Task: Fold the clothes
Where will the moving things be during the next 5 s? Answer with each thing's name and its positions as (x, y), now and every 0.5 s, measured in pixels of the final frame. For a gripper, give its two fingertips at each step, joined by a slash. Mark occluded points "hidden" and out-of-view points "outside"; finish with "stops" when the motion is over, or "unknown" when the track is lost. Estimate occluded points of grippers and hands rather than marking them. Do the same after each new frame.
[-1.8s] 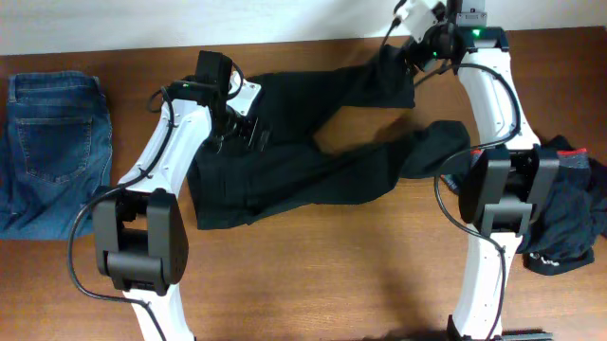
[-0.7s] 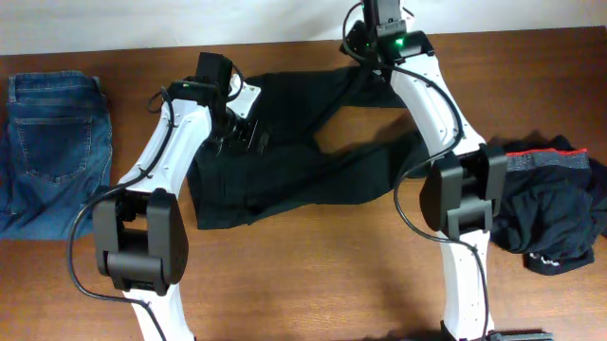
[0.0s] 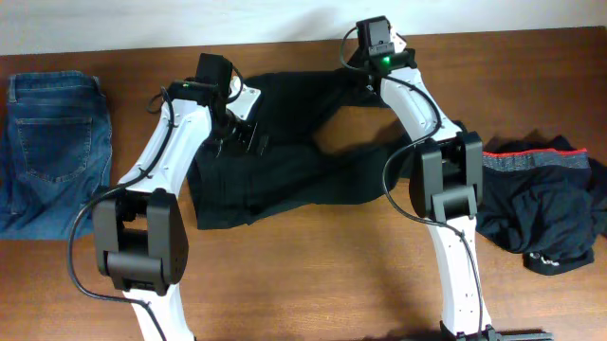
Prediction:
black trousers: (307, 150) (309, 141) (312, 141) (313, 142) (314, 143) (316, 141) (321, 137) (326, 132) stops
robot's left gripper: (234, 138)/(272, 148) (234, 137)/(272, 148) (234, 137)/(272, 148) (235, 134)/(272, 145) (235, 134)/(272, 145) (235, 134)/(272, 145) (235, 135)/(272, 145) (235, 135)/(272, 146) (235, 135)/(272, 146) (224, 128)/(264, 138) (210, 97)/(255, 107)
robot's right gripper: (358, 65)/(369, 73) (376, 38)/(376, 38) (377, 85)/(377, 85) (323, 112)/(356, 116) (403, 67)/(429, 87) (464, 50)/(479, 82) (416, 83)/(428, 113) (428, 75)/(428, 75) (459, 31)/(488, 41) (466, 45)/(497, 64) (458, 52)/(500, 65)

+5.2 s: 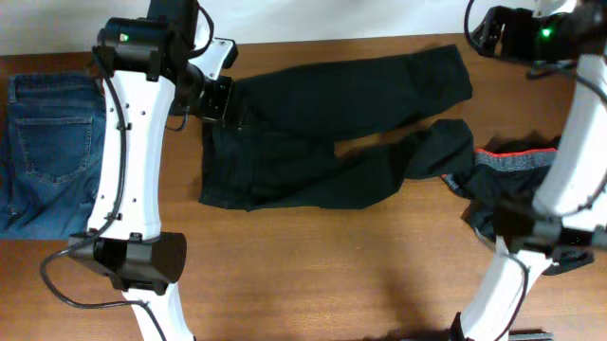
black trousers: (327, 133) (327, 133) (327, 133) (327, 133) (327, 133) (327, 133) (326, 134) (279, 150) stops
robot's left gripper: (203, 109)/(251, 117) (165, 108)/(224, 113) (185, 179)/(233, 176) (200, 189)/(238, 185) (202, 195)/(239, 193) (201, 193)/(236, 193) (217, 200)/(217, 200) (156, 190)/(157, 190) (156, 190)/(156, 190) (156, 190)/(156, 190) (154, 196)/(155, 195)
robot's right gripper: (473, 37)/(523, 47) (457, 134)/(513, 142) (443, 142)/(494, 151) (442, 142)/(492, 151) (441, 142)/(491, 151) (441, 142)/(492, 151) (441, 143)/(491, 151) (432, 151)/(480, 160) (402, 171)/(432, 171) (408, 174)/(416, 173) (438, 196)/(438, 196)

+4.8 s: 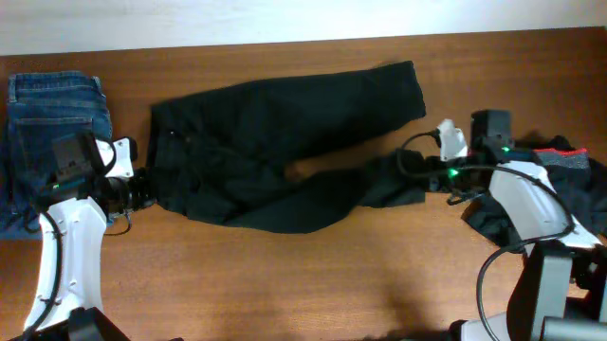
black trousers: (279, 150) (287, 152) (286, 157) (285, 160) (285, 160) (285, 160) (285, 160) (285, 160) (285, 160) (298, 153) (308, 151)
robot's left gripper: (154, 191)/(155, 191) (154, 204)/(155, 204) (132, 220)/(167, 204) (156, 202)/(192, 195) (189, 194)/(225, 203) (223, 179)/(239, 219) (221, 209)/(231, 247) (224, 222)/(234, 261) (231, 238)/(231, 238) (225, 188)/(225, 188) (217, 184)/(217, 184)
robot's right gripper: (420, 180)/(421, 180) (444, 196)/(445, 196) (436, 195)/(454, 203) (404, 171)/(433, 168) (377, 194)/(399, 170) (379, 197)/(386, 167) (376, 207)/(381, 177) (374, 212)/(378, 186) (376, 195)/(376, 195) (386, 176)/(386, 176) (394, 182)/(394, 182)

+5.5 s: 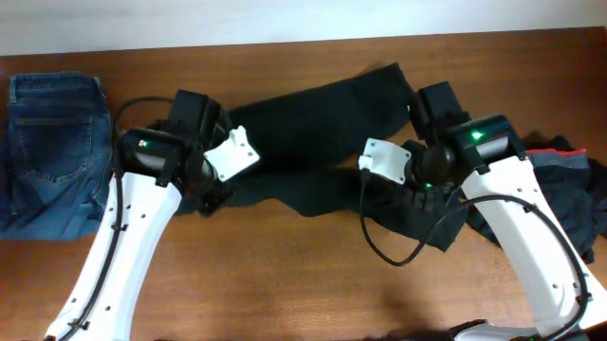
black trousers: (315, 155) (304, 148) (293, 141) (283, 135) (283, 132) (283, 132) (283, 133) (283, 133) (283, 133) (305, 131) (328, 129)
robot's left gripper: (218, 190)/(218, 190) (228, 157)/(228, 157) (215, 129)/(215, 129) (217, 124)/(217, 124) (202, 86)/(234, 114) (177, 85)/(220, 101) (200, 120)/(243, 121) (203, 140)/(245, 137) (200, 140)/(242, 138) (197, 137)/(240, 136) (197, 133)/(240, 132)
robot's right gripper: (391, 188)/(391, 188) (368, 134)/(368, 134) (366, 104)/(366, 104) (362, 96)/(363, 96) (349, 83)/(371, 46) (356, 64)/(393, 42) (393, 67)/(430, 65) (386, 99)/(417, 104) (386, 99)/(417, 98) (404, 108)/(405, 108) (453, 103)/(454, 103)

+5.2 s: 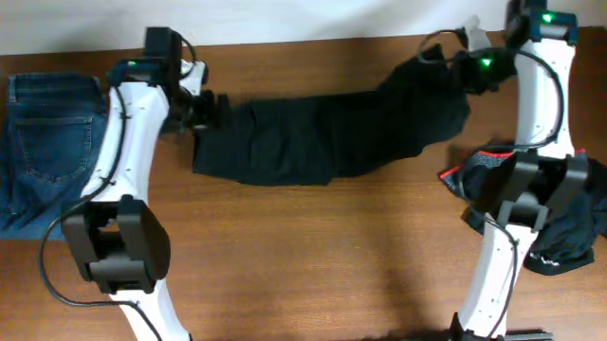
black trousers: (337, 128) (280, 132) (231, 137) (228, 143) (267, 142) (299, 141) (303, 142) stops
robot's left gripper: (187, 124)/(230, 122) (102, 73)/(153, 63) (90, 74)/(143, 62) (96, 81)/(148, 70) (183, 114)/(229, 112) (178, 115)/(225, 113) (181, 122)/(211, 120) (171, 140)/(189, 140) (163, 119)/(196, 123) (174, 119)/(206, 124) (195, 116)/(195, 116)
robot's right gripper: (437, 86)/(438, 86) (314, 96)/(315, 95) (233, 103)/(234, 102) (264, 87)/(265, 86) (380, 73)/(382, 73) (405, 107)/(443, 111) (384, 110)/(384, 110) (366, 117)/(372, 117) (370, 117)/(380, 116) (388, 110)/(410, 108) (400, 116)/(400, 116)

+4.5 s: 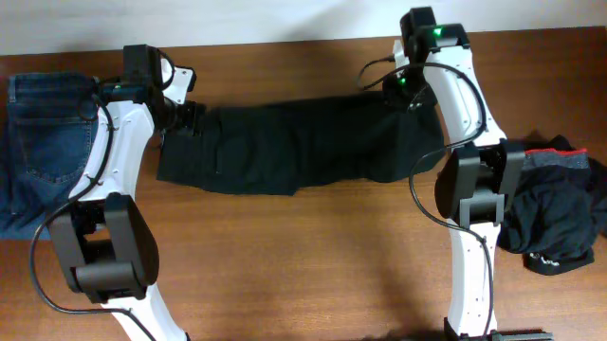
black trousers: (304, 142) (304, 141) (304, 127) (303, 130) (303, 130) (303, 130) (303, 131) (313, 132) stops
robot's left gripper: (174, 119)/(206, 124) (195, 116)/(195, 116) (191, 100)/(191, 100) (164, 94)/(195, 100) (211, 92)/(211, 92) (235, 114)/(235, 114) (225, 127)/(225, 127) (198, 132)/(198, 132) (182, 132)/(195, 131) (163, 132)/(194, 130) (174, 149)/(202, 146)
robot's right gripper: (388, 110)/(410, 108) (400, 116)/(400, 116) (403, 75)/(403, 75) (383, 83)/(424, 81) (351, 78)/(351, 78) (309, 110)/(309, 110) (346, 119)/(346, 119) (402, 117)/(402, 117) (387, 100)/(410, 105) (349, 106)/(376, 105) (357, 107)/(386, 105)

